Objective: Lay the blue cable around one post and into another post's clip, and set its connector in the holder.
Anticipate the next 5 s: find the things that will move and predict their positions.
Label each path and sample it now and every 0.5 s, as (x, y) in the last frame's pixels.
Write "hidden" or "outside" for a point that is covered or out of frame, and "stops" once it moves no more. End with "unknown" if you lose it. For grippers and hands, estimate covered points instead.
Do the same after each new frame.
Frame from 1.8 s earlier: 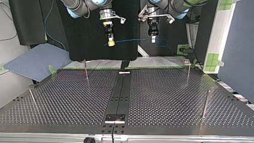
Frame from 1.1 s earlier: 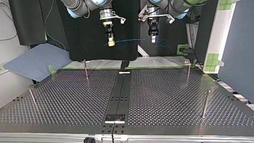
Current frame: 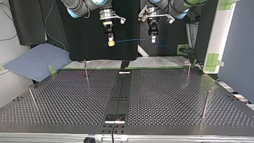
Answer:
blue cable: (150, 39) (150, 39) (150, 39) (150, 36) (150, 35) (150, 37) (151, 44) (153, 51) (156, 56) (163, 57) (172, 64)
robot's left gripper: (153, 42) (153, 42) (153, 42) (153, 38) (153, 37) (153, 40) (155, 49) (164, 55) (176, 61) (194, 68) (215, 76)
robot's right gripper: (112, 43) (112, 43) (112, 43) (116, 41) (117, 38) (117, 40) (116, 47) (116, 56) (114, 61) (117, 62) (123, 66)

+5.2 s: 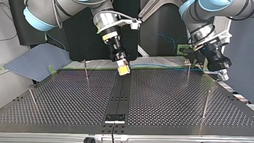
blue cable: (175, 68) (181, 75) (185, 85) (189, 91) (189, 94) (184, 96) (180, 98) (177, 100) (175, 99) (172, 98) (170, 96)
robot's left gripper: (225, 78) (232, 88) (239, 103) (242, 109) (238, 110) (232, 110) (221, 107) (214, 106) (210, 104) (206, 102) (204, 101)
robot's right gripper: (124, 69) (132, 73) (136, 82) (141, 87) (142, 90) (140, 93) (132, 97) (124, 99) (122, 94) (117, 89) (112, 84)

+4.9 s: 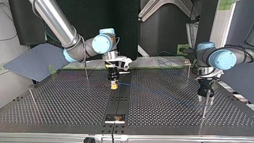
blue cable: (170, 96) (168, 95) (166, 92) (165, 88) (166, 84) (165, 82) (164, 82) (162, 83) (162, 80) (162, 76) (162, 76)
robot's left gripper: (205, 102) (203, 100) (202, 100) (202, 100) (202, 100) (200, 100) (200, 100) (199, 100) (201, 99) (197, 99) (185, 98)
robot's right gripper: (115, 84) (104, 80) (98, 70) (93, 56) (87, 47) (84, 37) (81, 34) (77, 35) (74, 27) (69, 24) (71, 25)

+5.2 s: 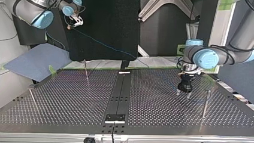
robot's left gripper: (183, 96) (175, 82) (174, 77) (185, 75) (196, 72) (202, 71) (207, 77) (214, 82) (205, 78) (204, 78) (205, 69)
robot's right gripper: (71, 27) (70, 32) (70, 33) (71, 34) (70, 36) (71, 36) (70, 38) (67, 39) (66, 43) stops

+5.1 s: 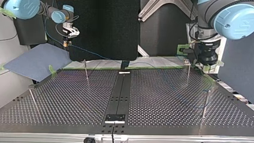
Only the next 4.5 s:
robot's left gripper: (206, 68) (213, 66) (213, 66) (205, 67) (180, 63) (165, 57) (153, 55) (137, 50) (125, 44) (111, 43)

